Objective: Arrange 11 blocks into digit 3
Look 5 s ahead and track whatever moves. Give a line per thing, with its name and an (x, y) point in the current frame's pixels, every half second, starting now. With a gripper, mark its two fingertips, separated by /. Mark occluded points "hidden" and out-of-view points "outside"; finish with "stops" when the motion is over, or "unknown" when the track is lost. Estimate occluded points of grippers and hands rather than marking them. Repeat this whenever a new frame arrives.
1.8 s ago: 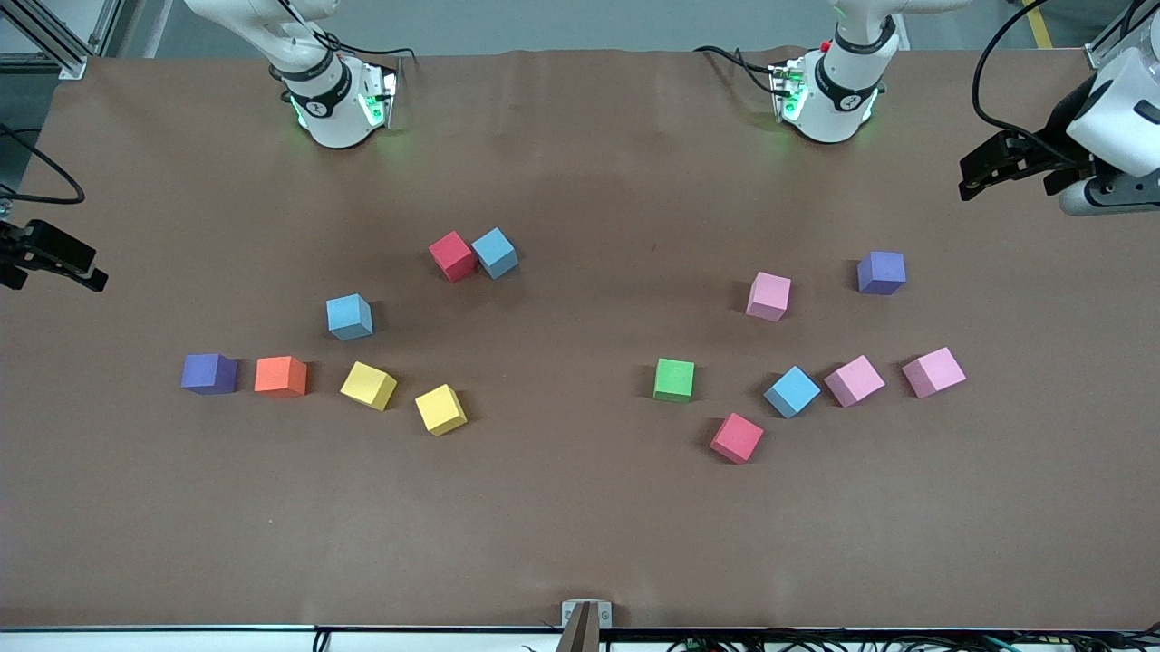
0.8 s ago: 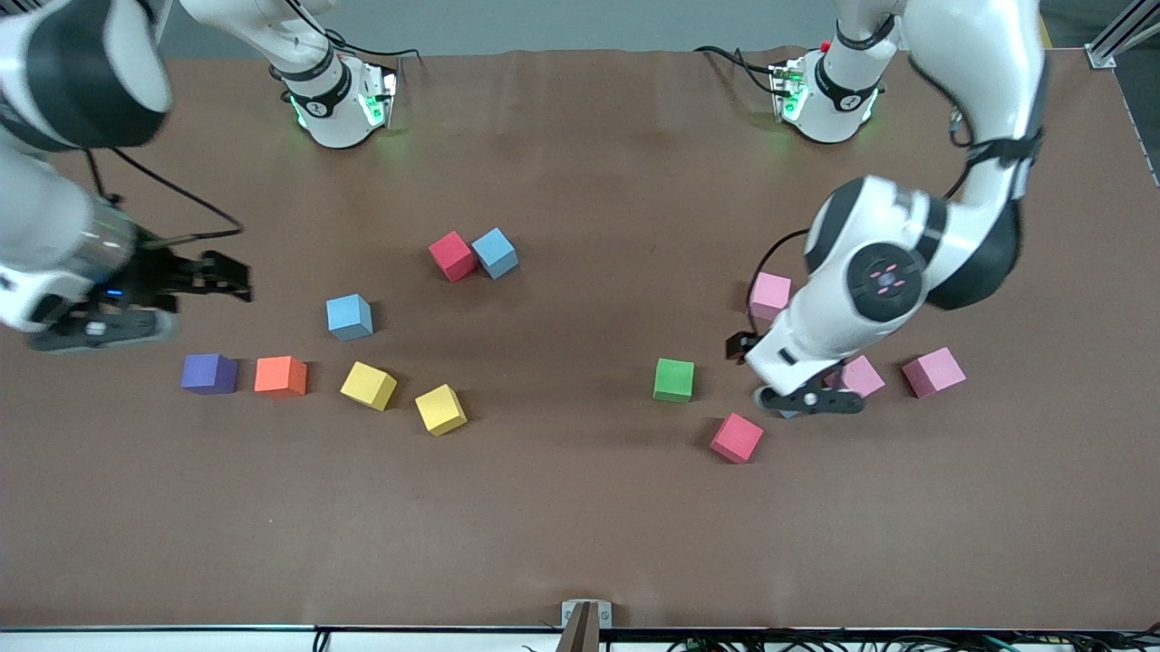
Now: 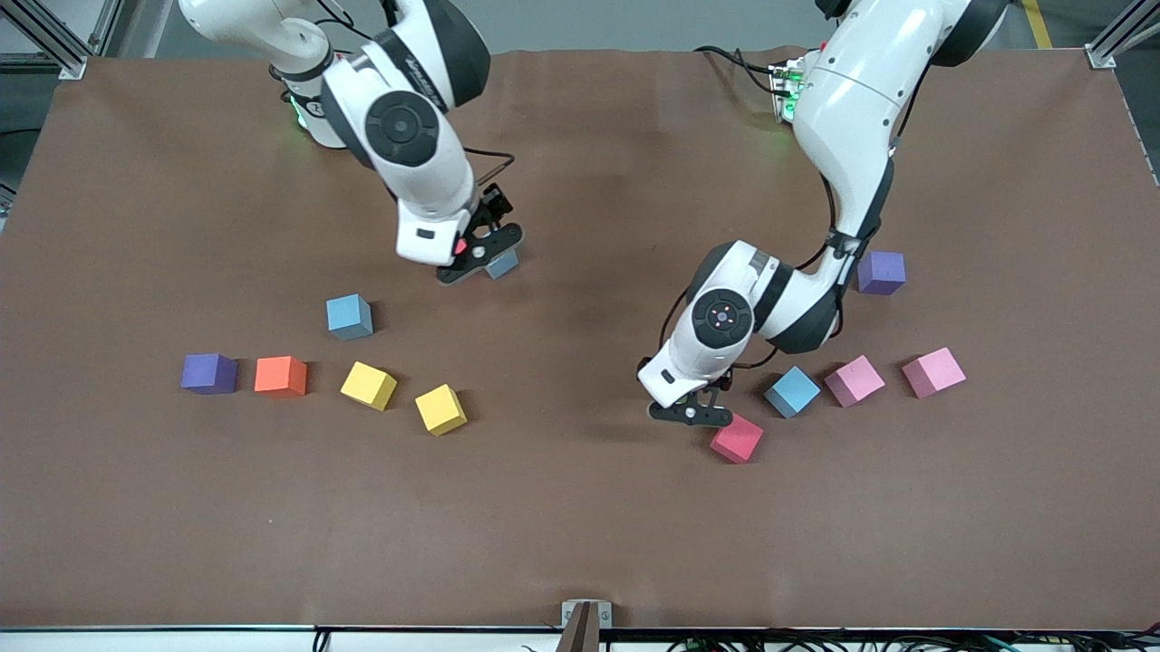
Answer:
light blue block: (495, 252) (495, 252) (495, 252) (495, 252) hidden hidden hidden (495, 265) (469, 284) stops
robot's left gripper: (654, 382)/(703, 387) (651, 384)/(682, 386) (643, 336)/(673, 334) (598, 278)/(626, 275) (588, 272)/(616, 270) (583, 268)/(611, 268) (575, 267)/(609, 267) (563, 267)/(609, 267) (630, 307)/(681, 301) (766, 351)/(819, 352) (766, 328)/(815, 333)
robot's right gripper: (443, 254)/(492, 224) (459, 253)/(499, 222) (463, 258)/(500, 228) (476, 261)/(510, 232) (478, 263)/(512, 235) (481, 262)/(514, 235) (488, 261)/(510, 244) (494, 261)/(520, 255) (443, 289)/(471, 291) (444, 278)/(471, 286) (447, 273)/(469, 290)

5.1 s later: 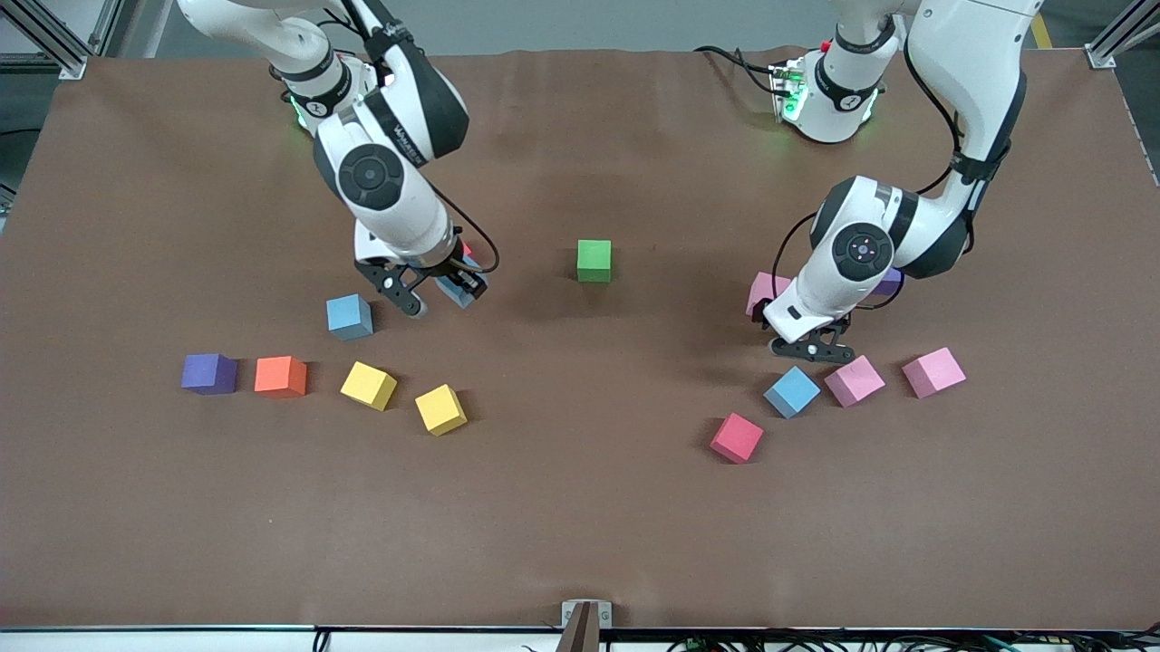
light blue block: (462, 283) (489, 265) (512, 264) (528, 256) (546, 259) (547, 265) (549, 269) (553, 266) stops
pink block: (768, 295) (768, 295) (768, 295) hidden (734, 308) (675, 285) (636, 267) (628, 261) stops
robot's left gripper: (765, 326)/(814, 332) (756, 310)/(804, 322) (751, 295)/(797, 306) (758, 297)/(786, 300) (722, 308)/(747, 299) (658, 293)/(670, 271) (633, 277)/(633, 253) (628, 270)/(626, 246) stops
robot's right gripper: (451, 270)/(472, 288) (485, 249)/(497, 274) (507, 256)/(510, 281) (527, 246)/(529, 271) (545, 247)/(545, 271) (548, 254)/(547, 278) (552, 256)/(550, 280) (555, 254)/(554, 278) (557, 253)/(556, 277) stops

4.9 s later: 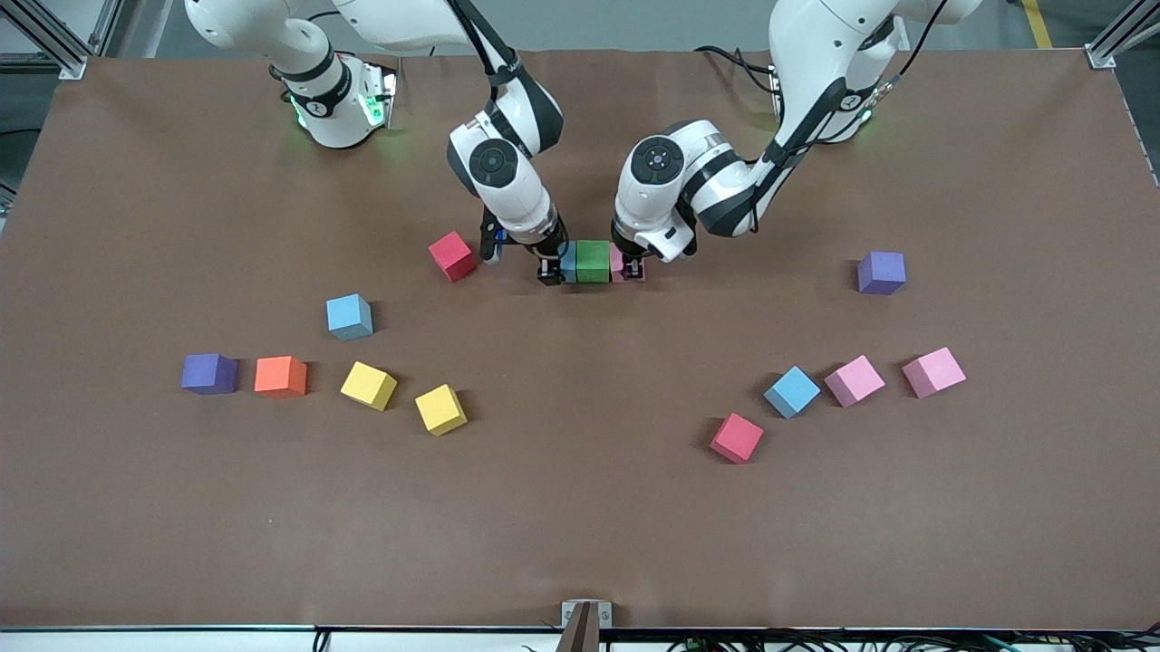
robot's left gripper: (625, 273)/(624, 249) (623, 274)/(622, 250) (622, 275)/(621, 249) (615, 277)/(614, 236) (614, 275)/(614, 233) (652, 298)/(665, 253) (704, 339)/(740, 297) (805, 388)/(858, 359) (914, 383)/(981, 367) (956, 314)/(1032, 308) (999, 267)/(1080, 261)
robot's right gripper: (562, 248)/(560, 278) (562, 247)/(560, 288) (553, 249)/(548, 293) (547, 250)/(541, 295) (475, 291)/(486, 334) (427, 344)/(440, 389) (422, 380)/(438, 423) (402, 388)/(424, 430) (413, 384)/(433, 427) stops

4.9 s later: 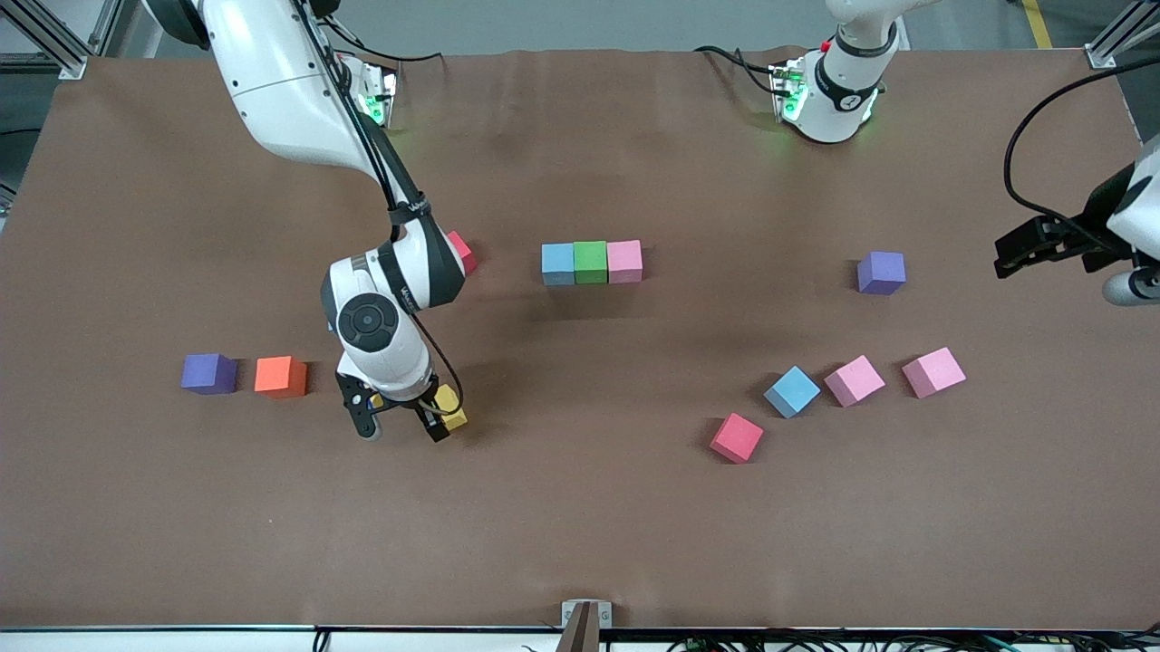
yellow block: (440, 409) (440, 409) (440, 409) (440, 409) (441, 409) (443, 412) (450, 413) (491, 402) (530, 365) (558, 330) (556, 320)
robot's left gripper: (999, 273)/(1080, 268) (984, 241)/(1061, 234) (962, 220)/(1039, 215) (953, 220)/(1030, 217) (955, 220)/(1031, 217) (951, 223)/(1027, 219) (947, 224)/(1024, 221) (943, 227)/(1020, 225) (929, 219)/(1006, 219) (927, 227)/(1003, 226) (922, 241)/(997, 241)
robot's right gripper: (420, 388)/(440, 430) (420, 389)/(441, 431) (423, 395)/(443, 436) (425, 393)/(446, 435) (428, 398)/(445, 432) (429, 405)/(447, 428) (431, 410)/(456, 425) (474, 403)/(499, 414) (510, 368)/(538, 370) (544, 334)/(572, 333) (543, 328)/(571, 327)

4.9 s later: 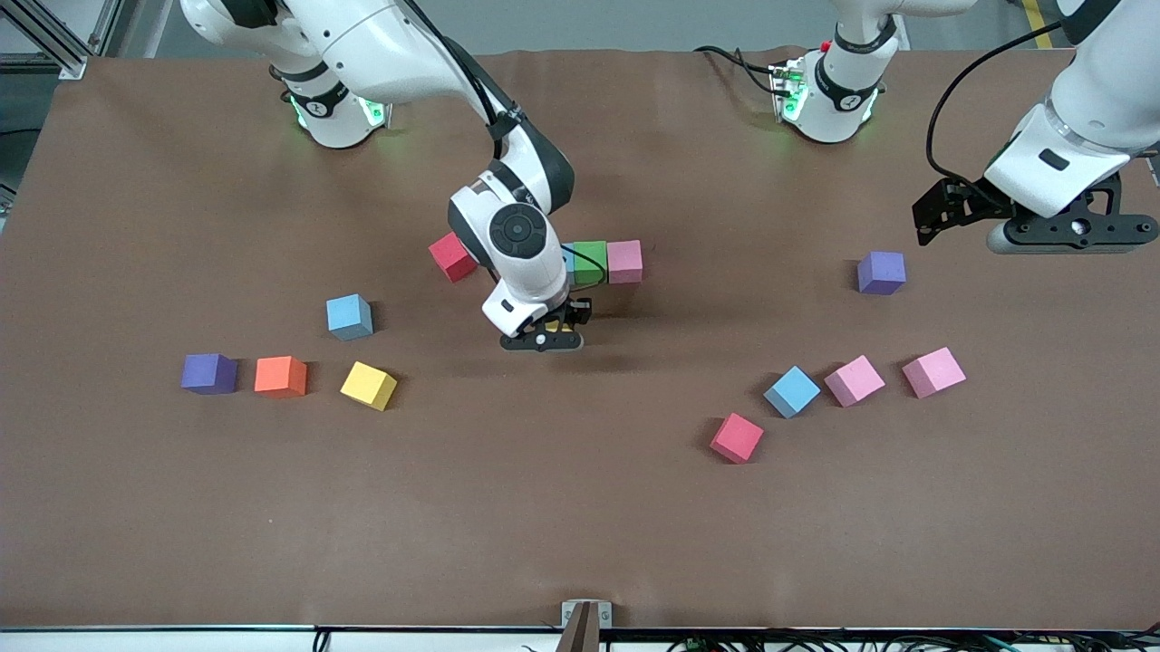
robot's left gripper: (922, 241)/(998, 240) (921, 242)/(996, 241) (923, 239)/(999, 239) (923, 239)/(999, 239) (923, 239)/(998, 239) (922, 239)/(996, 238) (921, 239)/(996, 239) (921, 241)/(995, 240) (907, 267)/(980, 267) (848, 355)/(914, 353) (803, 382)/(864, 376)
robot's right gripper: (543, 327)/(571, 326) (543, 326)/(570, 325) (541, 323)/(568, 320) (545, 315)/(572, 311) (546, 312)/(573, 309) stops

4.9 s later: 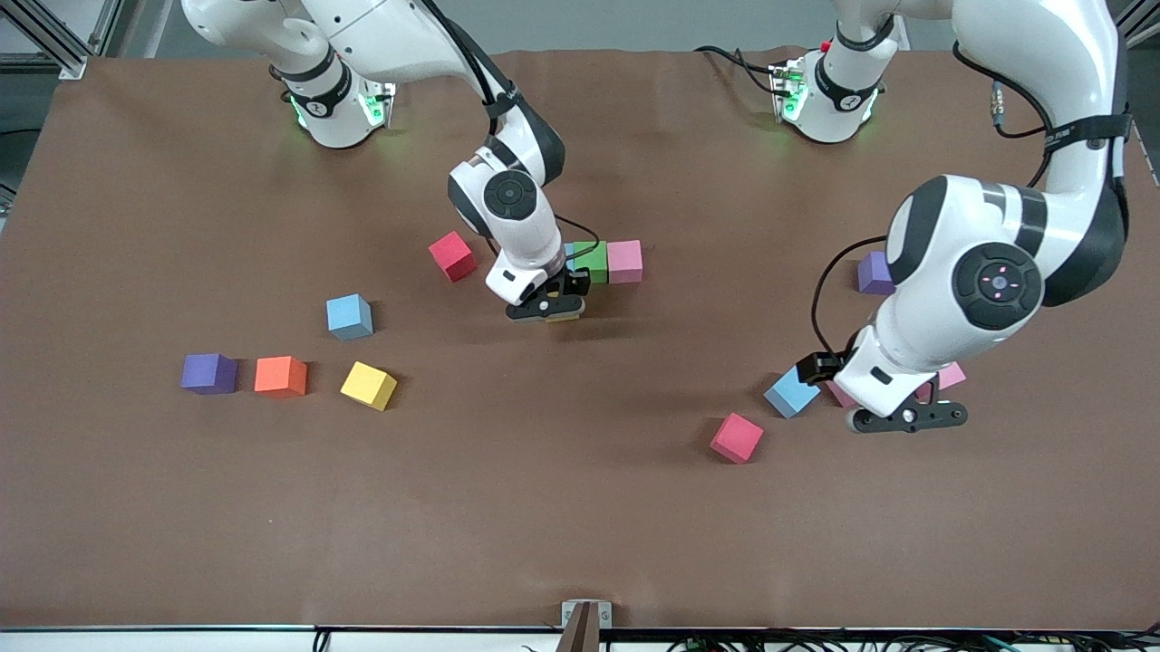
robot's left gripper: (813, 380)/(875, 375) (792, 406)/(850, 398) (761, 443)/(807, 420) (742, 455)/(775, 419) (736, 471)/(762, 431) (734, 469)/(759, 429) (732, 465)/(755, 431) (731, 461)/(749, 435) stops
robot's right gripper: (546, 305)/(573, 301) (547, 304)/(573, 300) (546, 303)/(573, 299) (544, 303)/(575, 298) (541, 300)/(576, 296) (541, 301)/(587, 297) (524, 309)/(575, 309) (409, 357)/(458, 372) (325, 389)/(374, 404) (322, 387)/(371, 401) (335, 379)/(381, 393)

